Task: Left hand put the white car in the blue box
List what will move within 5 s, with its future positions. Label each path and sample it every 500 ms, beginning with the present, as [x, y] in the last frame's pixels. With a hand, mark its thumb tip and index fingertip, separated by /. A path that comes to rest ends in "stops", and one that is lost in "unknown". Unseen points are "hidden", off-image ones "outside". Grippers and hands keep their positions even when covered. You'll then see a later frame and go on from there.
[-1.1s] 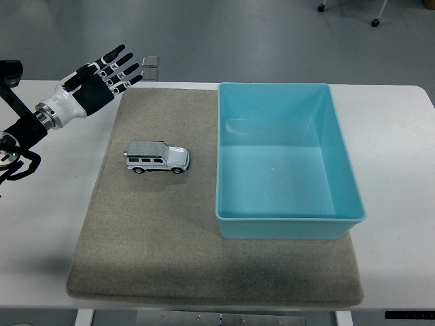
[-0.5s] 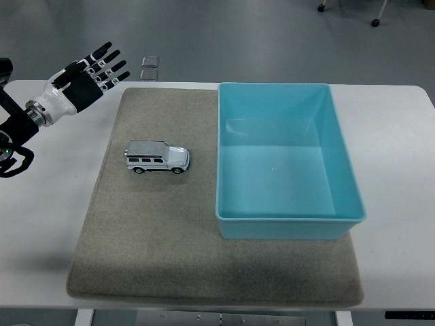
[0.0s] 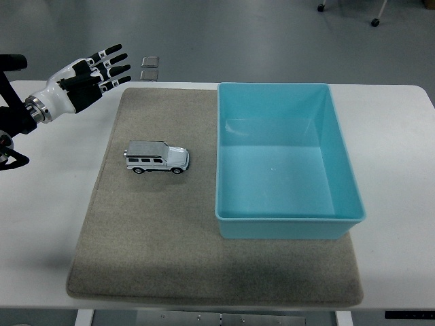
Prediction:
white toy car: [157, 157] [157, 157] [157, 157] [157, 157] [157, 157] [157, 157] [155, 153] [136, 110] [196, 88] [254, 118] [271, 144]
black and white robot hand: [124, 69]/[121, 46] [124, 103]/[124, 53] [127, 136]/[142, 79] [146, 164]/[168, 111] [153, 172]/[177, 122] [155, 168]/[171, 146] [154, 162]/[168, 144] [135, 120]/[149, 102] [192, 98]/[210, 80] [249, 127]/[268, 112] [266, 153]/[290, 130]

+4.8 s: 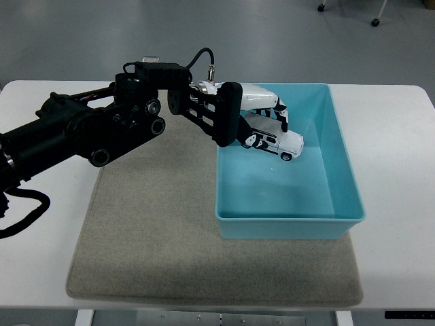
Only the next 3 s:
white toy car: [271, 137] [272, 157] [272, 164] stops
black and white robot hand: [268, 145]/[285, 131] [264, 165]/[298, 129] [269, 145]/[298, 89] [228, 84]/[237, 28] [167, 57]/[169, 18] [131, 56]/[135, 35] [122, 56]/[128, 41]

